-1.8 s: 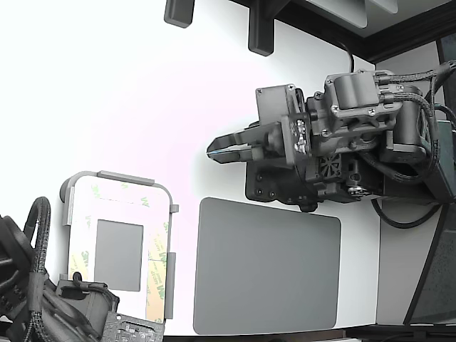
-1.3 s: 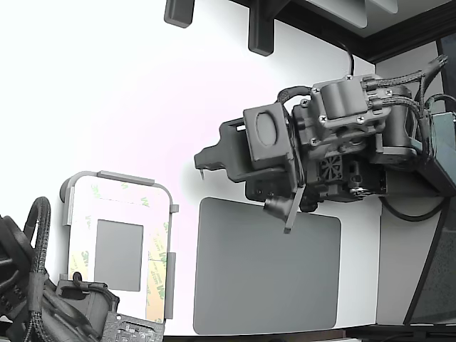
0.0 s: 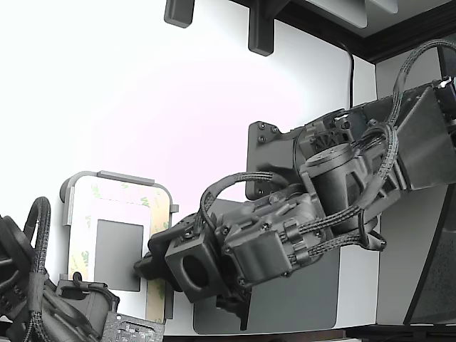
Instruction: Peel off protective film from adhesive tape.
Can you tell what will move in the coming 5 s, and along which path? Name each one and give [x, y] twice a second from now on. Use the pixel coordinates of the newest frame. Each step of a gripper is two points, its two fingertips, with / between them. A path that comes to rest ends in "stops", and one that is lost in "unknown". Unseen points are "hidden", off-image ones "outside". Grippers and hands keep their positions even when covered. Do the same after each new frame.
right gripper: [135, 267]/[141, 273] [132, 282]/[138, 287] [129, 297]/[135, 301] [128, 304]/[135, 307] [129, 305]/[136, 308] [128, 309]/[135, 311] stops

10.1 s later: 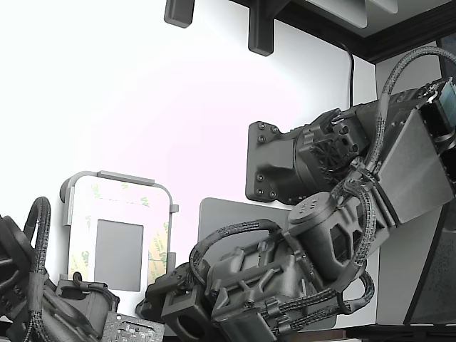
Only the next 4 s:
right gripper: [137, 310]/[142, 313] [136, 308]/[142, 311] [136, 307]/[142, 310] [135, 305]/[142, 309] [137, 298]/[143, 302] [138, 290]/[145, 296] [145, 270]/[151, 278] [175, 196]/[175, 213] [204, 121]/[199, 149]

